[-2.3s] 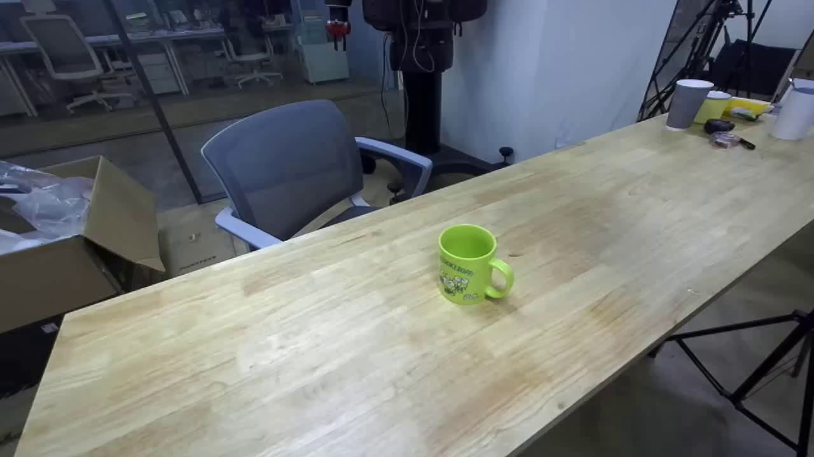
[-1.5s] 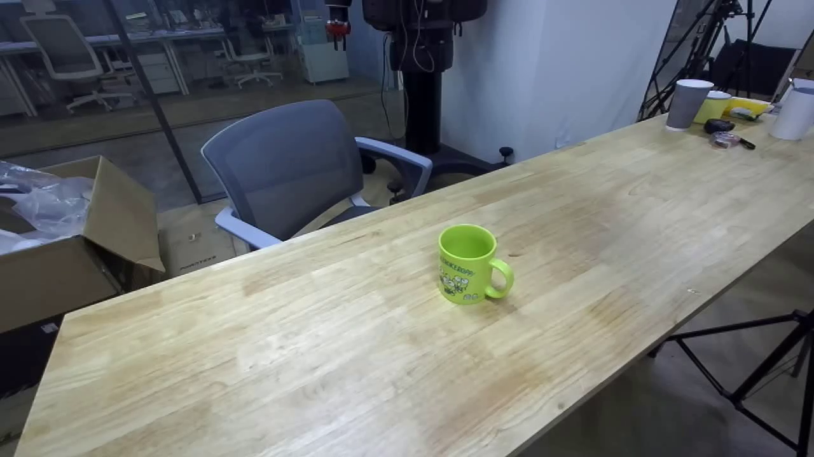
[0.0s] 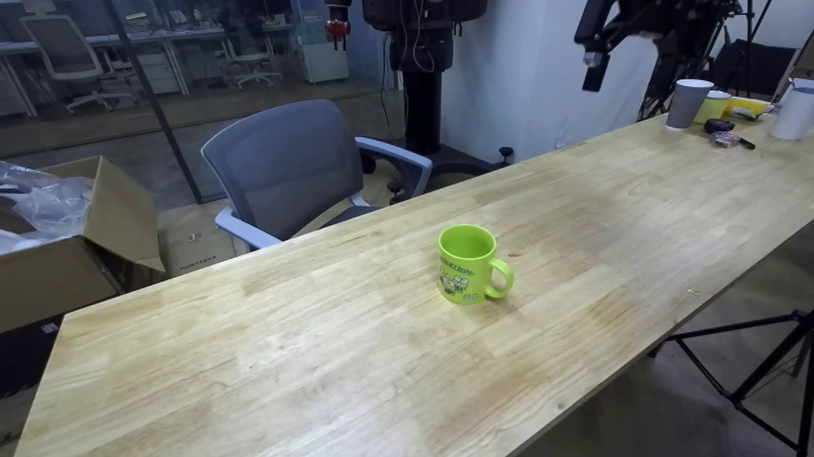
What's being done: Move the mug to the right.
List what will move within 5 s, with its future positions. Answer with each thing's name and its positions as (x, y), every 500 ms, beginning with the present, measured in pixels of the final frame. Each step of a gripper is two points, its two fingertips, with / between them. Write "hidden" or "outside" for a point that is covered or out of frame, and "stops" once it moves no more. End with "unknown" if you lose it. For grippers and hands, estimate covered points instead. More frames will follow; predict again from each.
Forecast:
gripper: (652, 98)/(592, 92) (596, 145)/(541, 146) (556, 173)/(501, 180) (547, 185)/(493, 192) (543, 200)/(488, 210) (535, 209)/(479, 221) (521, 216)/(466, 227) (522, 223)/(468, 233) (538, 223)/(485, 232) (552, 226)/(500, 235) (551, 242)/(500, 252)

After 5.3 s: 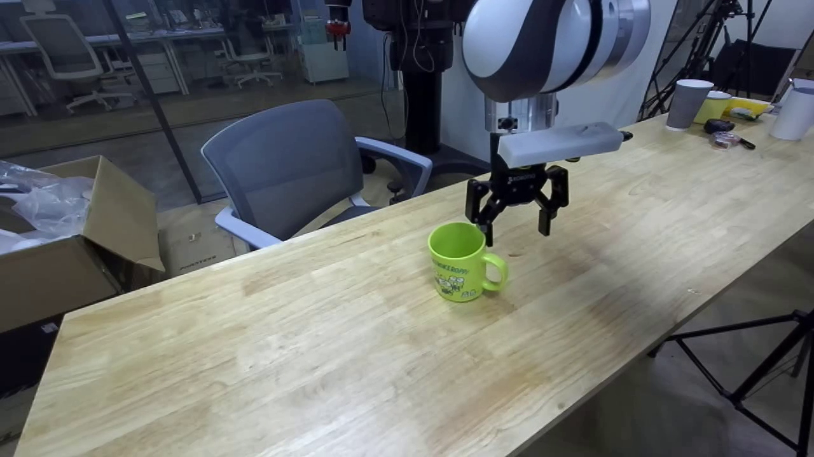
green cartoon mug: (463, 261) (461, 261) (460, 260) (463, 259) (469, 258) (473, 257) (473, 258) (472, 260) (472, 260) (473, 259) (477, 251)
gripper: (542, 234)/(491, 245) (536, 227)/(484, 237) (537, 226)/(485, 237) (534, 221)/(482, 232) (534, 220)/(482, 231) (531, 216)/(478, 227) (528, 222)/(475, 232) (516, 228)/(466, 238) (515, 235)/(466, 244) (517, 245)/(483, 251) (507, 251)/(498, 252)

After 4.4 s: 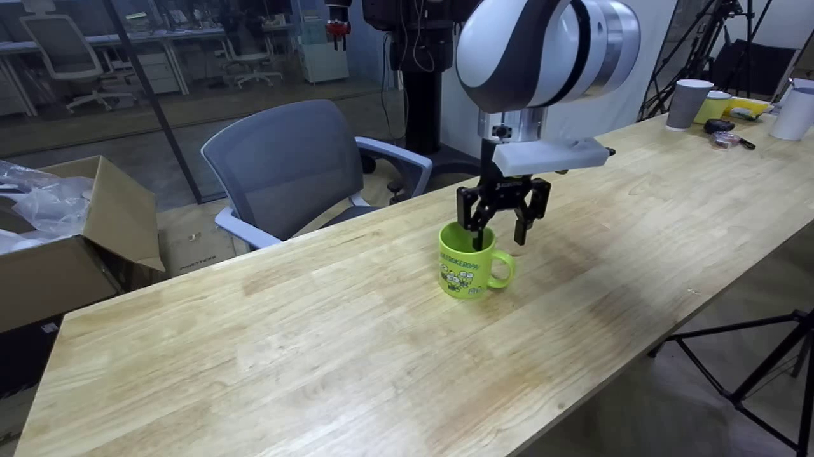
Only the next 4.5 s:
green cartoon mug: (472, 260) (476, 252) (481, 245) (487, 236) (529, 218) (588, 200) (615, 200) (618, 211) (617, 216) (616, 217)
gripper: (518, 243)/(479, 250) (509, 250)/(495, 253) (507, 250)/(502, 251) (506, 228)/(500, 229) (548, 205)/(543, 206) (612, 188)/(606, 188) (637, 190)/(631, 190) (638, 202)/(632, 203) (638, 205)/(629, 207) (643, 192)/(609, 196)

